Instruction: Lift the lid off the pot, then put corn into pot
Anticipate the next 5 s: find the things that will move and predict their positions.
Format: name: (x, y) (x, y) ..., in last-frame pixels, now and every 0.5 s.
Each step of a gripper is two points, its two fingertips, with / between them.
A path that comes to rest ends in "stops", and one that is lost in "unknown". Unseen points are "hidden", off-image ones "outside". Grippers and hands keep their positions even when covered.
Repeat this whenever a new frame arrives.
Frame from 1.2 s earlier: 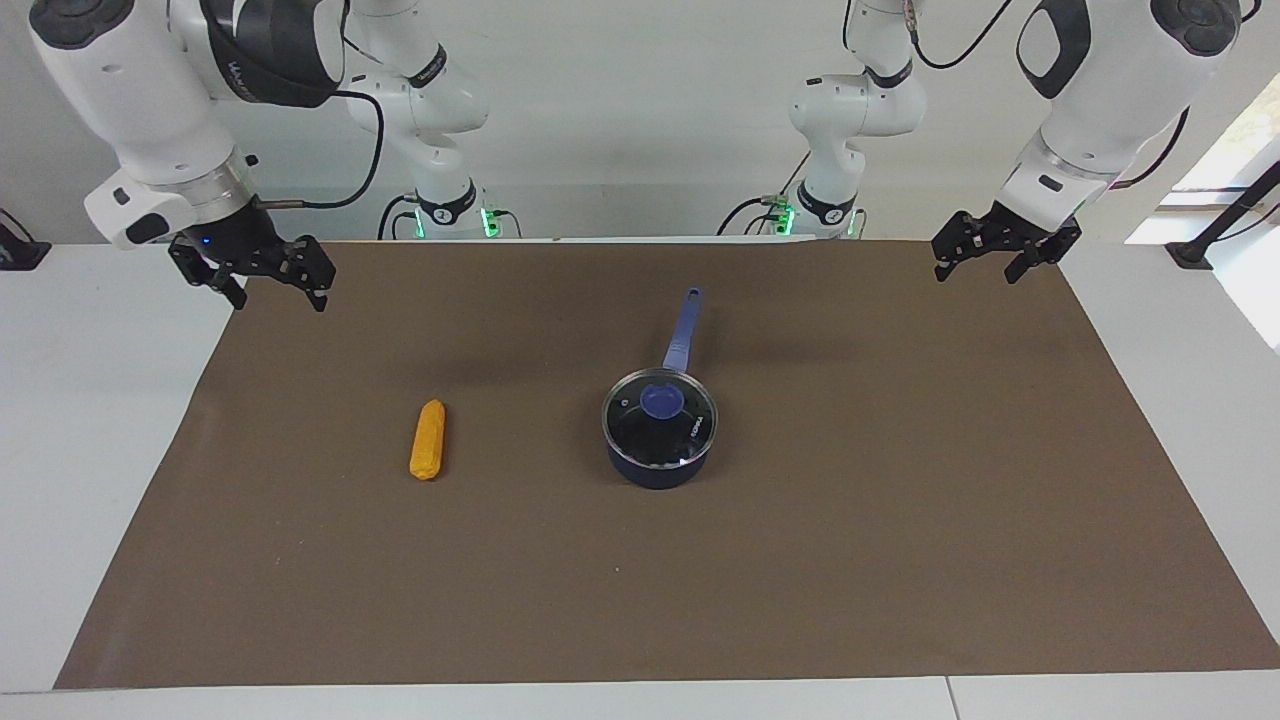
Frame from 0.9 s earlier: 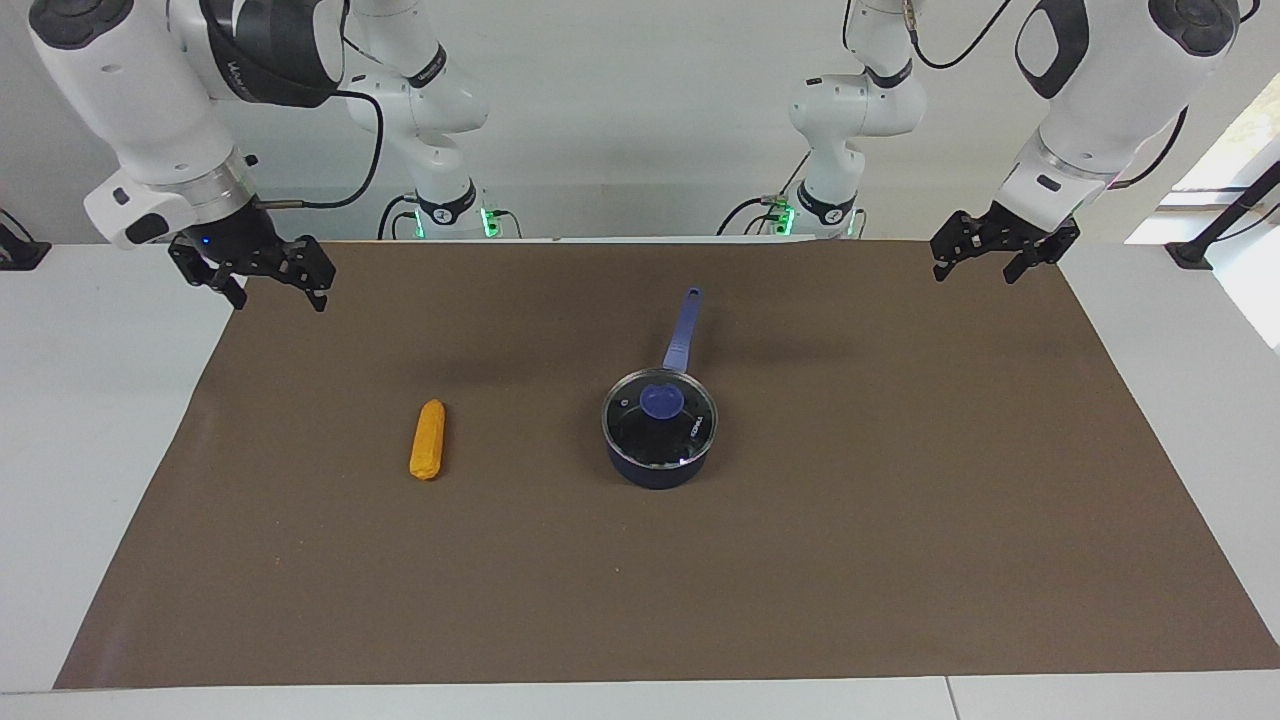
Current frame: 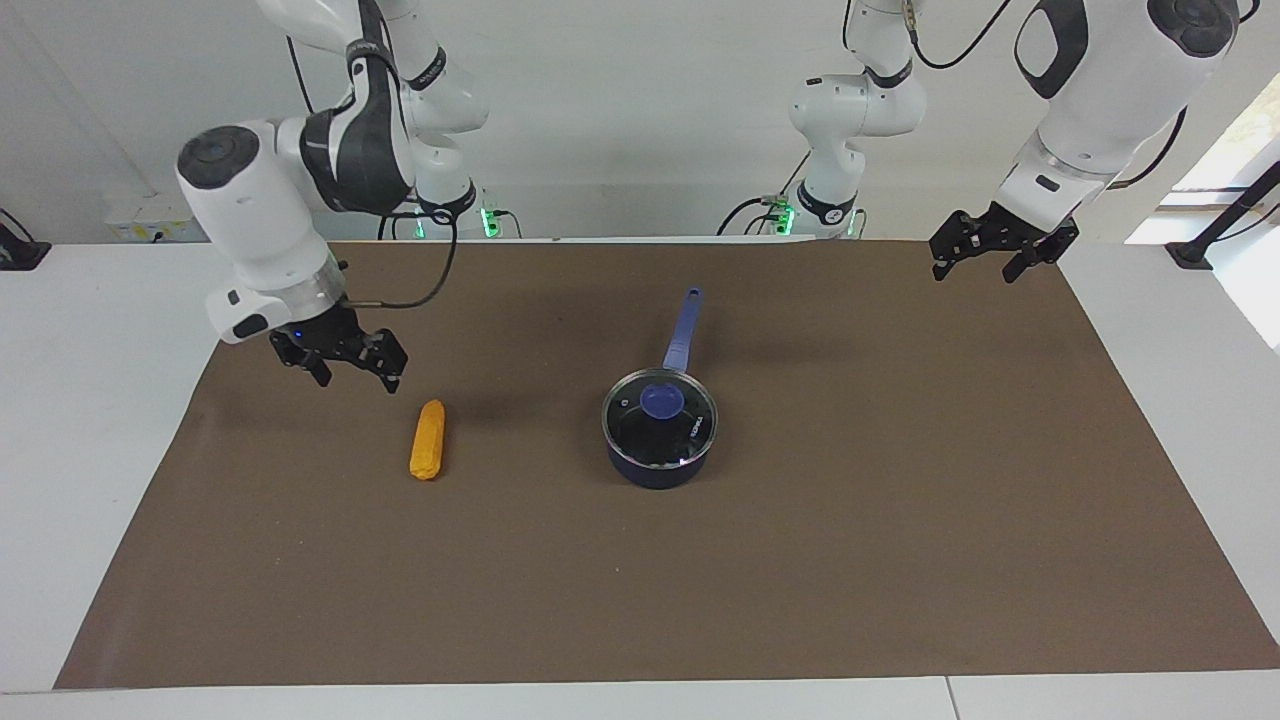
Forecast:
yellow corn cob: (426, 440) (426, 440) (425, 440) (424, 438) (438, 415) (447, 402) stops
robot's left gripper: (942, 274)/(1008, 276) (940, 274)/(1006, 275) (931, 279)/(997, 280) (821, 316)/(885, 314) (687, 390)/(749, 382) (645, 403)/(705, 397) (637, 406)/(697, 401) (638, 414)/(698, 410) (638, 413)/(696, 410) (638, 413)/(693, 410) (641, 414)/(685, 411)
robot's right gripper: (326, 379)/(389, 386) (385, 425)/(440, 428) (400, 438)/(449, 439) (413, 442)/(436, 443) (436, 411)/(460, 412) (438, 395)/(462, 396) stops

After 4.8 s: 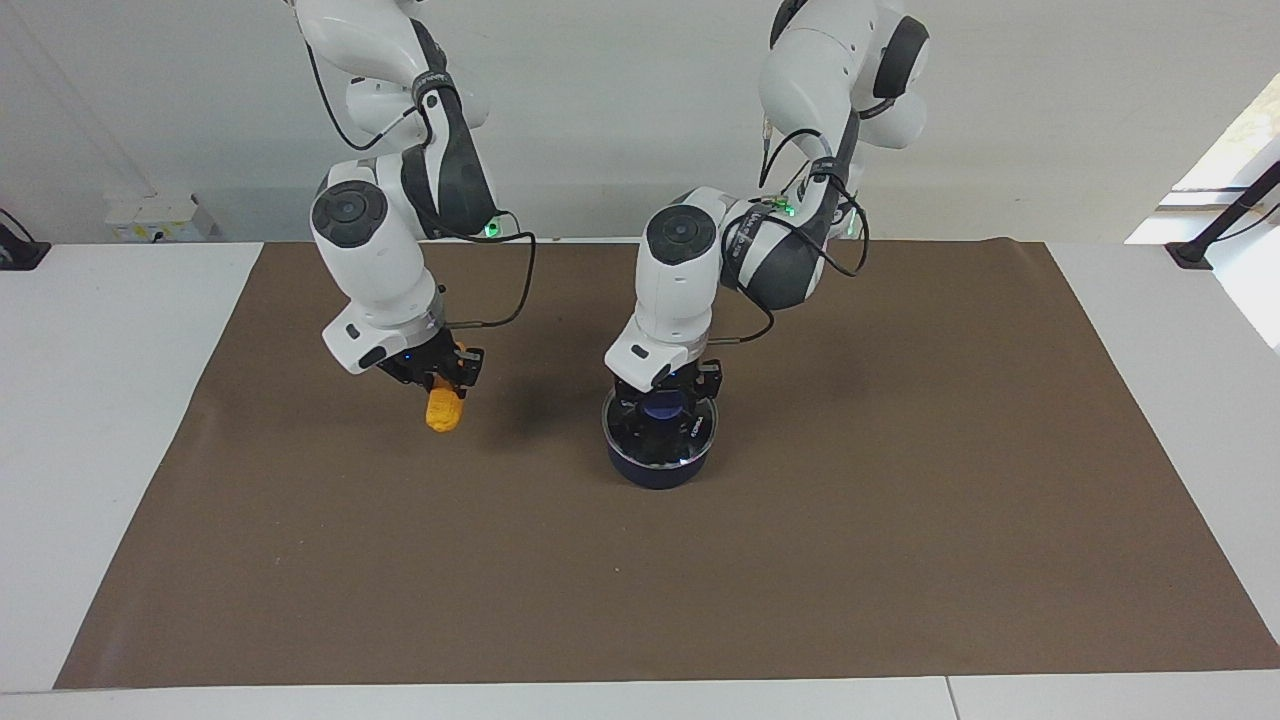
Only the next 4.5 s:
yellow corn cob: (444, 398) (444, 398) (445, 398) (501, 399) (612, 413) (662, 437) stops
glass lid with blue knob: (660, 416) (660, 416) (657, 409) (728, 405) (870, 420) (945, 432) (929, 434) stops
robot's left gripper: (640, 414)/(689, 411) (642, 414)/(683, 412) (637, 407)/(679, 405) (708, 391)/(752, 385) (872, 416)/(915, 411) (944, 427)/(984, 424) (923, 430)/(960, 427) (920, 431)/(957, 428) (937, 424)/(993, 420) (964, 344)/(1027, 338)
robot's right gripper: (435, 393)/(460, 394) (435, 393)/(460, 394) (436, 392)/(460, 393) (475, 388)/(500, 389) (619, 419)/(644, 421) (653, 436)/(677, 438) (646, 430)/(677, 435) (577, 429)/(636, 440) (369, 338)/(438, 351) (273, 272)/(346, 284)

